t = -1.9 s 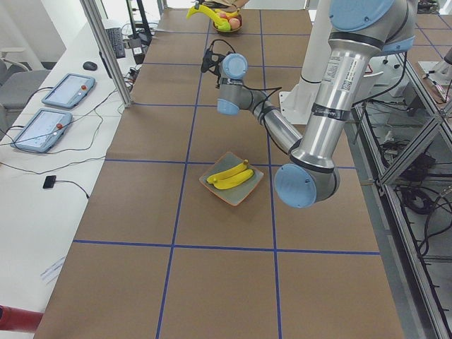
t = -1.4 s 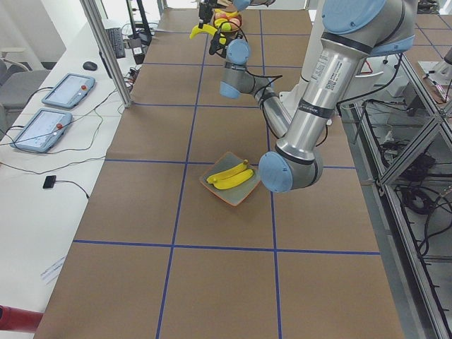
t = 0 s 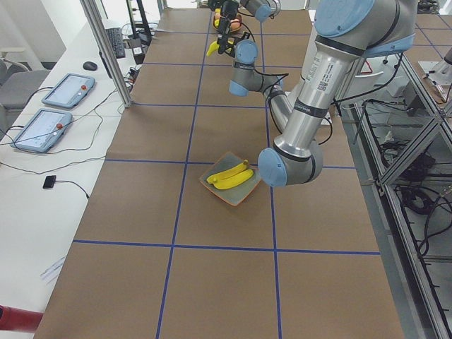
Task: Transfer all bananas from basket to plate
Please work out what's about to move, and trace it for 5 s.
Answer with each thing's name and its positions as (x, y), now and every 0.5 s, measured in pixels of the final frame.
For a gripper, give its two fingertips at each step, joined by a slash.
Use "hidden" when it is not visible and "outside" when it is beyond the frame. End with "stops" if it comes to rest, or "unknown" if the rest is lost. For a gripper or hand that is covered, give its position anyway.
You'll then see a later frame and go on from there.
curved yellow banana: (218, 45) (218, 49) (219, 53) (219, 73) (219, 108) (219, 135) (222, 156) (222, 164) stops
robot's left gripper: (236, 59)/(243, 40) (237, 56)/(241, 45) (238, 54)/(241, 46) (237, 68)/(239, 61) (232, 109)/(234, 101) (233, 144)/(235, 137) (231, 159)/(233, 152) (228, 165)/(233, 151) (228, 149)/(234, 131) (227, 141)/(233, 124) (226, 140)/(233, 122)
robot's right gripper: (219, 45)/(220, 47) (219, 45)/(220, 47) (214, 39)/(217, 44) (208, 34)/(212, 38) (201, 31)/(204, 31) (199, 26)/(201, 22) (201, 16)/(200, 10) (202, 10)/(200, 4) (203, 3)/outside (210, 1)/outside (224, 2)/outside

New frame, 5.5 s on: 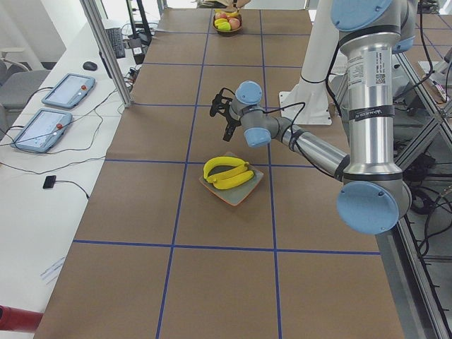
long yellow banana: (227, 13) (227, 13) (227, 13) (227, 13) (227, 13) (225, 11) (223, 8) (221, 6) hidden hidden hidden
robot's right gripper: (236, 7)/(236, 1) (236, 8)/(237, 4) (237, 10)/(237, 5) (239, 11)/(239, 8) (238, 12)/(239, 10) (237, 11)/(237, 10) (235, 9)/(235, 9) (232, 4)/(232, 3) outside outside outside

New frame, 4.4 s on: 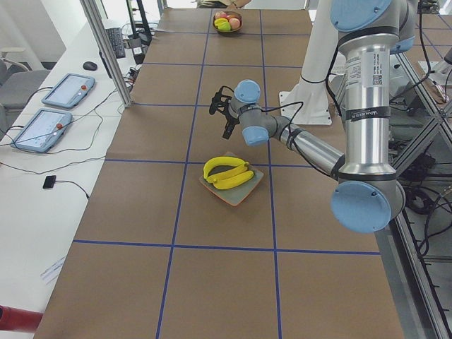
long yellow banana: hidden hidden (171, 10) (176, 23) (186, 41) (196, 49) (202, 54) hidden hidden hidden (216, 54)
robot's left gripper: (225, 135)/(232, 118) (224, 131)/(231, 114) (218, 113)/(226, 96) (211, 79)/(218, 61) (207, 70)/(213, 52) (202, 68)/(208, 50) (196, 68)/(201, 50) (194, 68)/(199, 51) (196, 68)/(200, 51) (201, 65)/(206, 49) (202, 65)/(206, 48)
robot's right gripper: outside outside outside (191, 21)/(190, 20) (203, 39)/(202, 38) (218, 47)/(216, 47) (225, 55)/(224, 54) (230, 56)/(229, 55) stops

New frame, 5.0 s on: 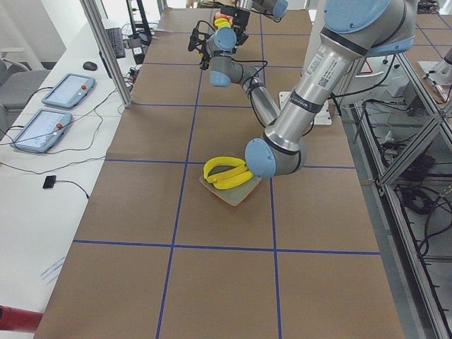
long yellow banana: (216, 54) (216, 54) (216, 54) (217, 60) (218, 74) (219, 87) (220, 111) (221, 139) (222, 166) (226, 174) (228, 174)
robot's left gripper: (202, 65)/(206, 48) (202, 62)/(205, 51) (203, 60)/(205, 52) (203, 61)/(205, 53) (204, 64)/(206, 57) (210, 86)/(212, 78) (217, 121)/(220, 113) (215, 153)/(220, 148) (208, 165)/(215, 161) (211, 163)/(217, 159) (213, 163)/(221, 158)
robot's right gripper: (233, 54)/(231, 54) (233, 54)/(231, 53) (233, 54)/(230, 53) (236, 46)/(224, 42) (219, 37)/(211, 31) (204, 25)/(197, 17) (201, 12)/(194, 4) (204, 2)/outside outside stops

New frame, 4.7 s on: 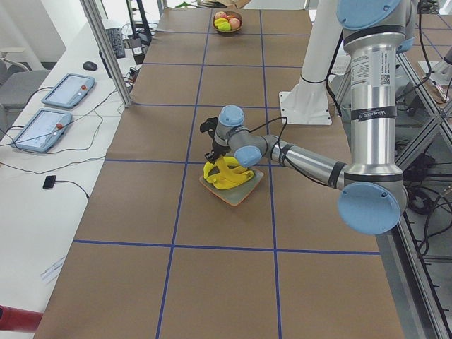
robot's left gripper: (213, 163)/(220, 159) (211, 164)/(223, 156) (209, 163)/(224, 154) (205, 165)/(218, 152) (189, 186)/(200, 167) (186, 225)/(198, 203) (203, 244)/(210, 220) (208, 243)/(214, 218) (212, 244)/(218, 219) stops
robot's right gripper: outside outside outside outside outside outside outside (214, 1)/outside (220, 7)/(218, 0) stops

